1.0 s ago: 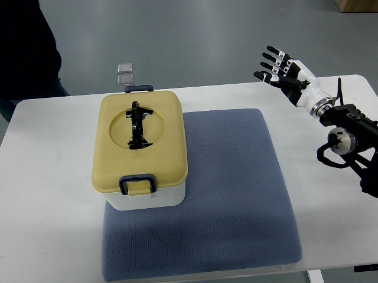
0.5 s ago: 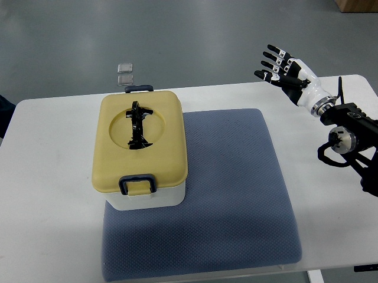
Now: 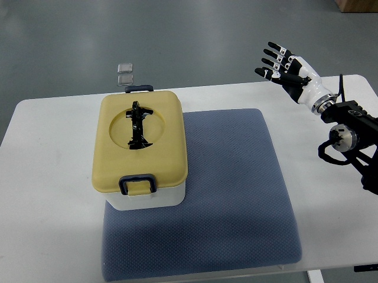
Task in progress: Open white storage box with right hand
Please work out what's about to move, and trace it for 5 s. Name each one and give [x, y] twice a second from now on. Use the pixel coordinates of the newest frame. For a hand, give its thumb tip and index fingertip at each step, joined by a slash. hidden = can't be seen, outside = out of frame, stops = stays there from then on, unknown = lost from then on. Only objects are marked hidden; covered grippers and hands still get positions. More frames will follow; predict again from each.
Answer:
yellow lid with black handle: [140, 141] [140, 141] [140, 141] [140, 141] [140, 141] [140, 141] [140, 141] [140, 141] [140, 141] [139, 140] [146, 121]
white and black robot hand: [256, 71]/[263, 68] [256, 67]/[262, 64] [251, 70]/[250, 65] [250, 62]/[246, 55] [207, 49]/[199, 17] [164, 88]/[121, 65] [145, 121]/[89, 113] [149, 131]/[115, 136] [146, 126]/[129, 131] [145, 123]/[131, 127] [157, 95]/[142, 97]

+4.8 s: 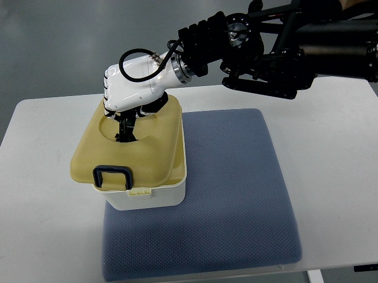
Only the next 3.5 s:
yellow lid with black handle: [129, 141] [169, 97] [208, 77] [235, 108] [236, 136] [233, 142] [230, 149] [227, 153]
white and black robot hand: [137, 115]/[122, 120] [182, 69]/[168, 69] [226, 51]/[213, 47] [255, 85]/[242, 81] [256, 109]/[240, 101] [247, 99]/[226, 76] [237, 89]/[212, 51] [231, 83]/[203, 36]

